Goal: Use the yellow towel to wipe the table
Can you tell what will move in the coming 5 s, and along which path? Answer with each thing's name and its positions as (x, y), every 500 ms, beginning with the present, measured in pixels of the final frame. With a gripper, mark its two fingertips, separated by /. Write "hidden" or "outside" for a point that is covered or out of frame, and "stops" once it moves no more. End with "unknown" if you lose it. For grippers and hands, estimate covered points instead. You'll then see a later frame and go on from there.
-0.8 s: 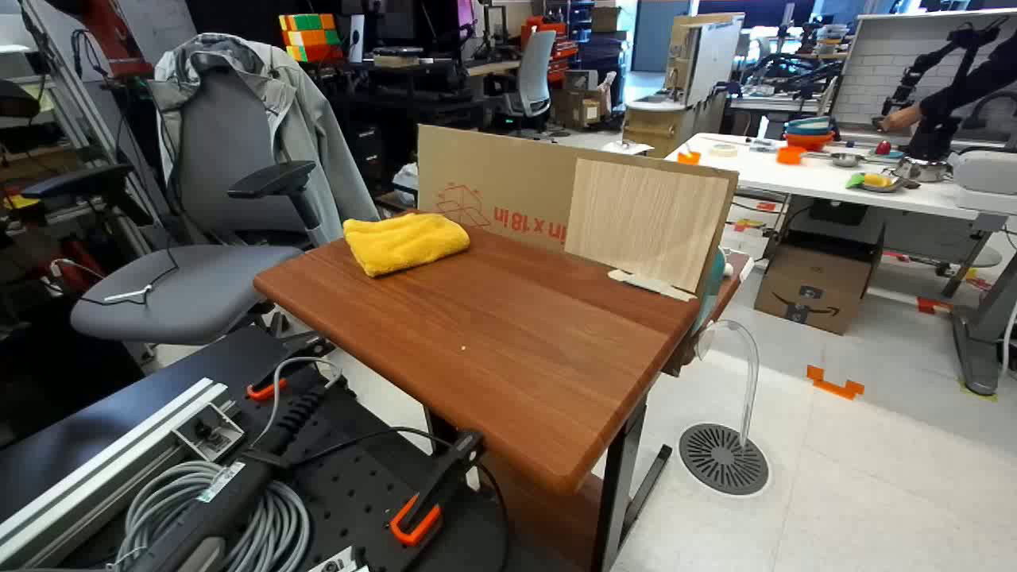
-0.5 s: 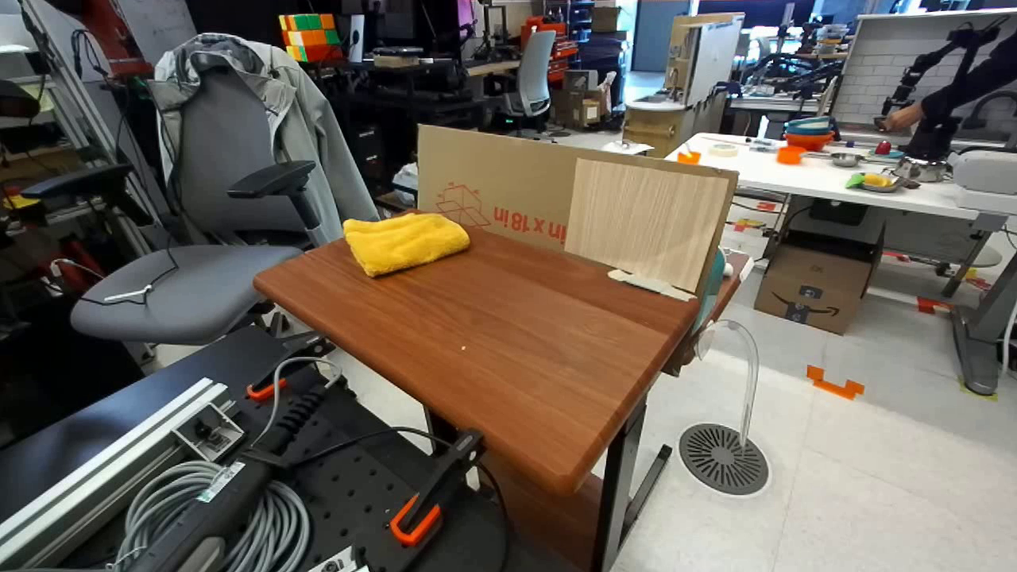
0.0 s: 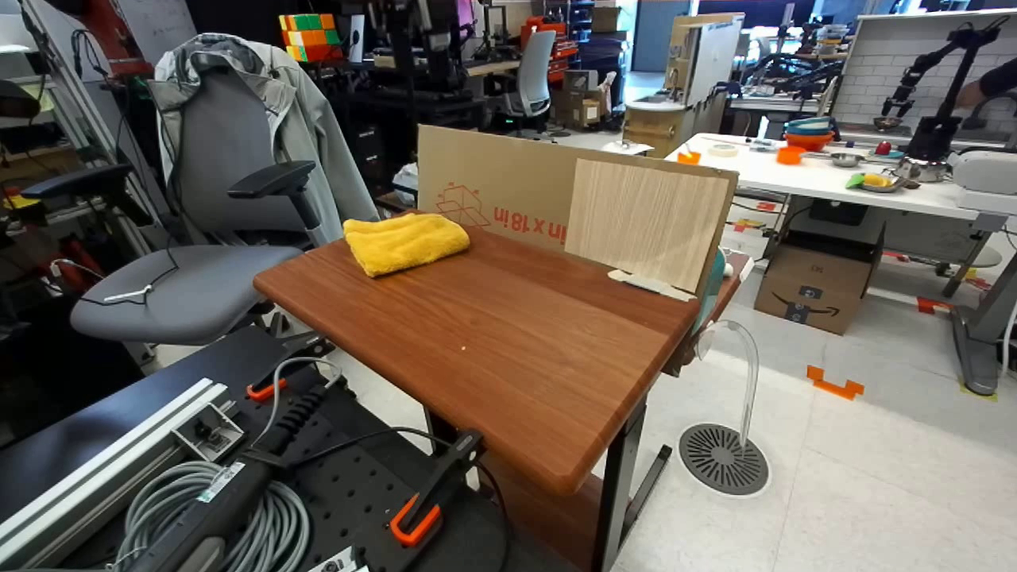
yellow towel: (405, 243) (405, 243) (405, 243) (405, 243) (405, 243) (405, 244) (413, 251) (429, 266) (441, 277) (457, 278) (473, 280)
gripper: (443, 76)/(410, 70) (421, 107)/(393, 96) (408, 149)/(383, 135) (389, 182)/(376, 160) (413, 208)/(410, 182) (398, 233)/(399, 212) (399, 264)/(399, 248) (419, 278)/(423, 261) (414, 289)/(420, 271) (422, 289)/(429, 270) (439, 302)/(447, 282)

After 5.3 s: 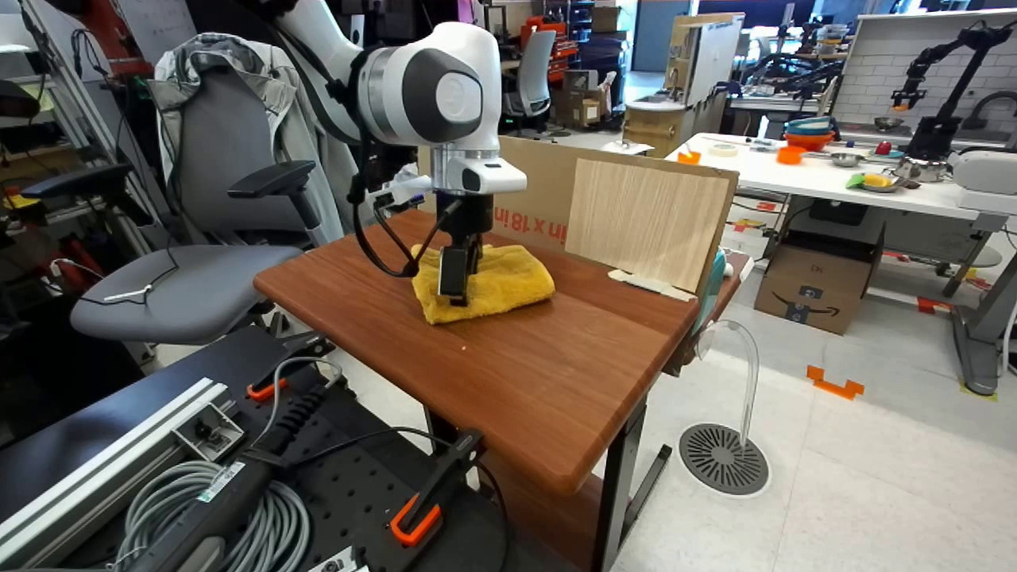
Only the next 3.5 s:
yellow towel: (481, 281) (504, 324) (485, 318) (413, 289) (373, 269) (437, 266) (476, 315) (515, 365)
gripper: (459, 317)/(469, 294) (475, 365)/(488, 336) (464, 354)/(467, 329) (414, 317)/(407, 304) (376, 287)/(364, 282) (440, 283)/(430, 276) (523, 337)/(513, 320) (504, 400)/(493, 372)

